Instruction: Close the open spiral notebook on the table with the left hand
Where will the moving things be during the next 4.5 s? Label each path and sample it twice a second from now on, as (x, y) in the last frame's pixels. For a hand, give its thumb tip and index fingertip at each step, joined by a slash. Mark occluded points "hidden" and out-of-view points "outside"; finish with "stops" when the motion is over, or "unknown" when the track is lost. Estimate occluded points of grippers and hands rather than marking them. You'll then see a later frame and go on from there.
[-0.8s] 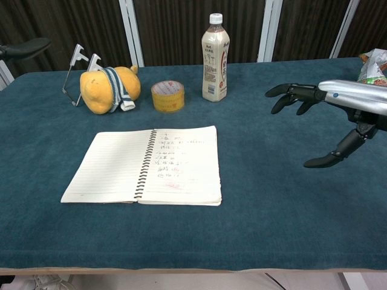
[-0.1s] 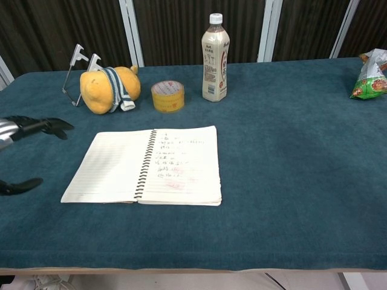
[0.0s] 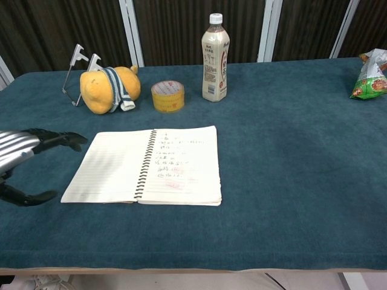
spiral notebook with brown cover: (146, 166) (146, 166) (147, 165) (149, 163) (154, 160) (160, 158) (178, 165) (190, 171) stops
left robot hand: (57, 193)/(88, 141) (74, 204)/(105, 146) (81, 204)/(110, 149) (91, 191)/(112, 159) (98, 170)/(107, 163) (105, 151)/(110, 154) (150, 164)/(185, 143) (185, 171)/(229, 137) (174, 148)/(196, 122) (152, 126)/(171, 98)

